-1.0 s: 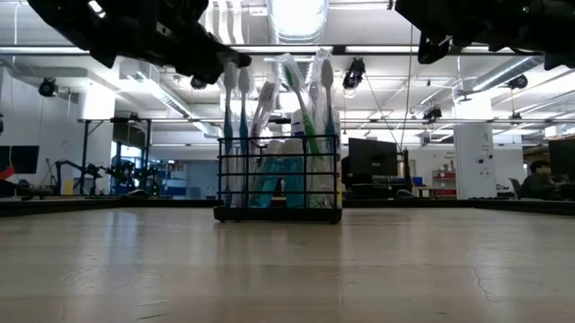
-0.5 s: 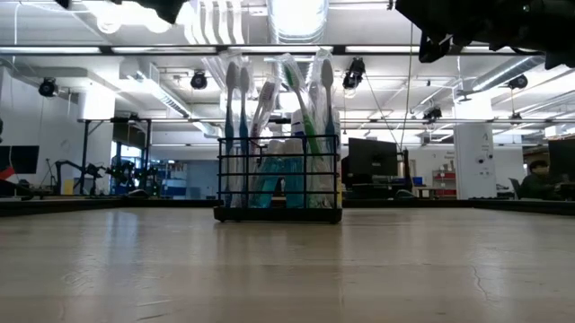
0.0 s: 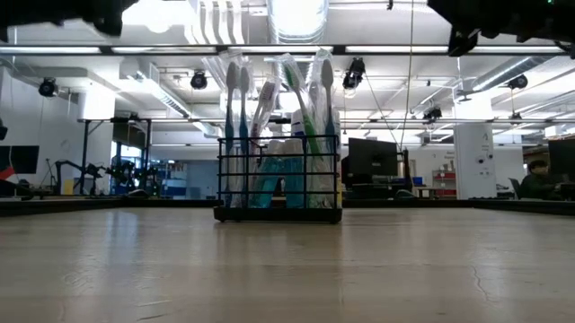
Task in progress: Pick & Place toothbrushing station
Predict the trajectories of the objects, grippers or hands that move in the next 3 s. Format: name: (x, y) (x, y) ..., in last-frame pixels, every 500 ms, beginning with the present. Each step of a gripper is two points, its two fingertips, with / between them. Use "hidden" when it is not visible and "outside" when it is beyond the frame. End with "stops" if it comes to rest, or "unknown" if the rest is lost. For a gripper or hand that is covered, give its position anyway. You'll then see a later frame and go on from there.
robot's left gripper: outside (143, 42)/(143, 42) (138, 84)/(138, 84) (134, 79)/(134, 79) (139, 89)/(139, 89) stops
robot's right gripper: outside (448, 24)/(447, 24) (441, 56)/(441, 56) (441, 60)/(440, 60) stops

